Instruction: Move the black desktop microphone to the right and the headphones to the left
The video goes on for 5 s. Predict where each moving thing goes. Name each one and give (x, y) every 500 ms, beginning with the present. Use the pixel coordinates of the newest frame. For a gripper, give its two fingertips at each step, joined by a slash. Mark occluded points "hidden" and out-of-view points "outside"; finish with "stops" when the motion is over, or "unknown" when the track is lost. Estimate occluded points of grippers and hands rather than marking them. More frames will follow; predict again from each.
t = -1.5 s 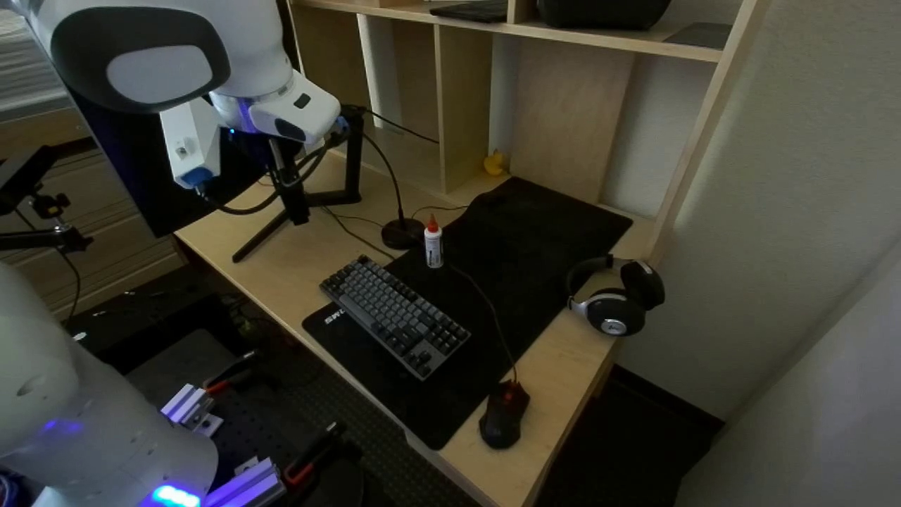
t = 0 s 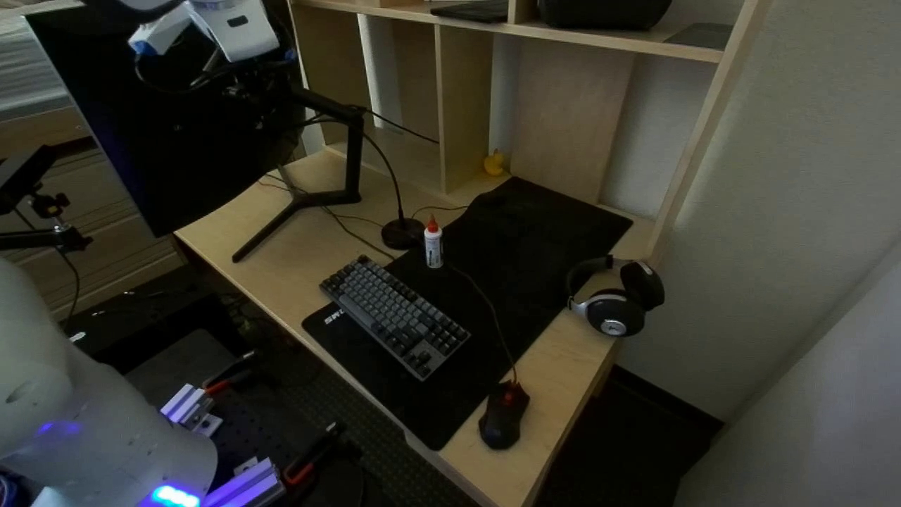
gripper: (269, 131)/(287, 94) (297, 132)/(320, 101) (303, 146)/(331, 119) (308, 145)/(336, 118) (329, 130)/(355, 105) (335, 125)/(361, 102) (355, 152)/(379, 131) (366, 164)/(389, 144) (367, 178)/(387, 161) (374, 171)/(383, 164) (378, 170)/(379, 169)

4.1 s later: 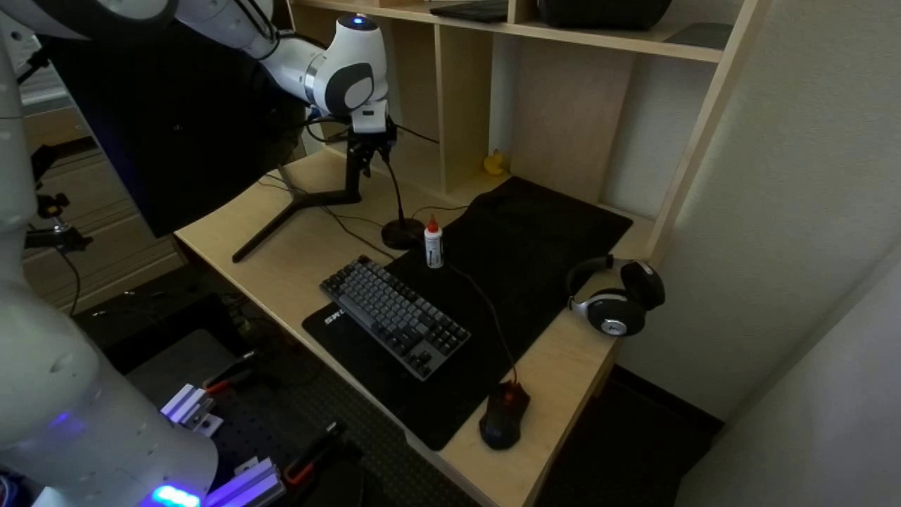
black desktop microphone: (394, 200) (394, 200) (400, 187) (406, 174) (422, 158) (438, 142) (486, 151) (522, 174) (526, 197) (543, 210) (555, 206)
gripper: (368, 175)/(386, 161) (376, 171)/(381, 166) (378, 170)/(379, 169) (392, 141)/(393, 140) (423, 82)/(424, 81) (430, 84)/(432, 83) (495, 112)/(496, 111) (514, 133)/(516, 132) (528, 171)/(530, 170) (552, 174)/(554, 173) (560, 169)/(562, 169)

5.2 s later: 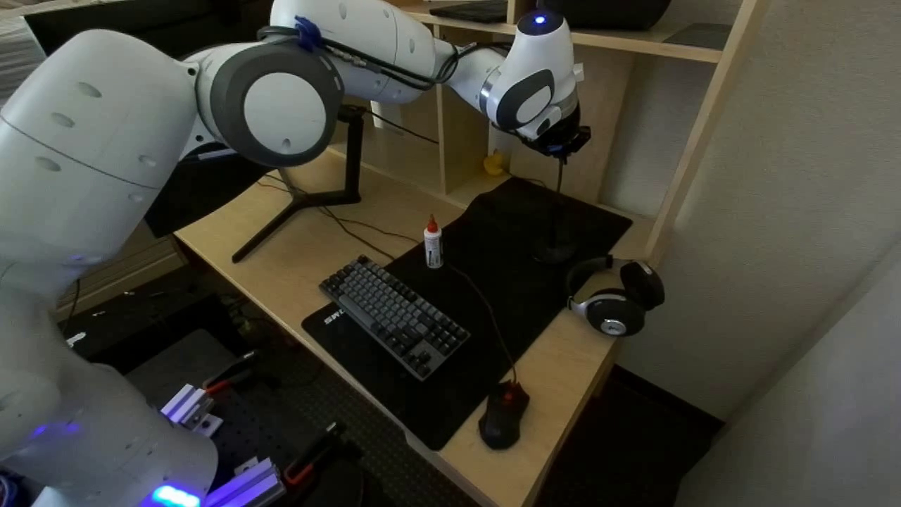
black desktop microphone: (556, 203) (551, 203) (540, 203) (535, 205) (526, 209) stops
gripper: (563, 162)/(565, 162) (563, 162)/(565, 162) (545, 161)/(547, 161) (543, 165)/(545, 165) (541, 172)/(543, 172) (549, 174)/(551, 174) (546, 183)/(548, 183) (543, 179)/(553, 178) (513, 162)/(545, 156) (499, 185)/(545, 182) (509, 207)/(556, 207)

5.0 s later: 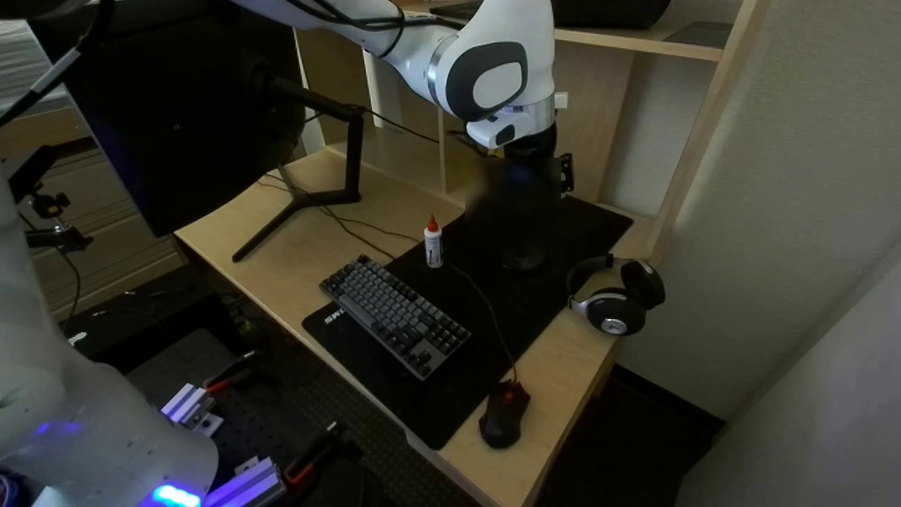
black and silver headphones: (617, 296) (617, 296) (617, 296) (617, 296) (617, 296) (617, 296) (617, 296) (622, 297) (631, 307) (665, 276) (648, 251)
gripper: (509, 207)/(556, 207) (526, 243)/(570, 245) (537, 253)/(580, 255) (536, 266)/(578, 267) (543, 272)/(584, 270) (544, 274)/(585, 273) (548, 292)/(585, 293) (562, 294)/(579, 295) (576, 296)/(584, 297) (600, 264)/(609, 264) (576, 249)/(586, 247)

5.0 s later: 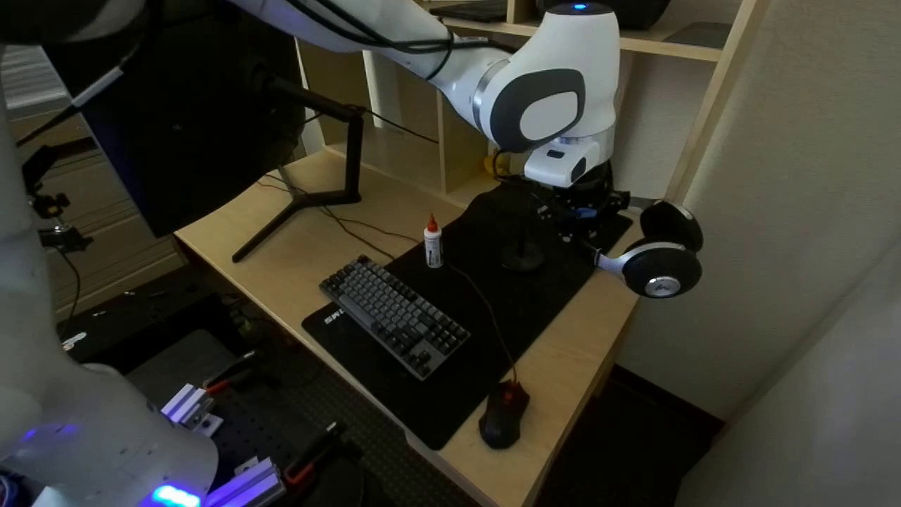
black and silver headphones: (648, 251) (592, 252) (577, 263) (510, 284) (431, 263) (377, 242) (343, 230) (333, 222) (334, 212) (336, 214) (348, 206)
gripper: (576, 249)/(586, 247) (518, 263)/(528, 259) (510, 274)/(520, 271) (451, 306)/(459, 300) (388, 295)/(394, 288) (353, 276)/(358, 270) (307, 256)/(309, 250) (310, 254)/(313, 247) (308, 243)/(310, 237) (312, 238)/(314, 232) (328, 222)/(330, 216)

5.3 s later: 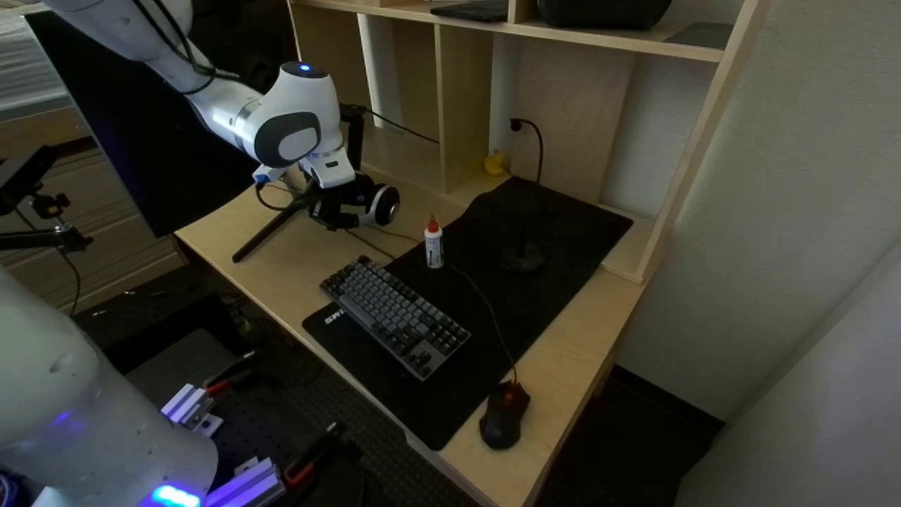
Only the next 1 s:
black and silver headphones: (356, 201) (380, 201) (384, 215)
gripper: (333, 229)/(336, 223) (357, 225)/(360, 220) (359, 241)/(361, 236)

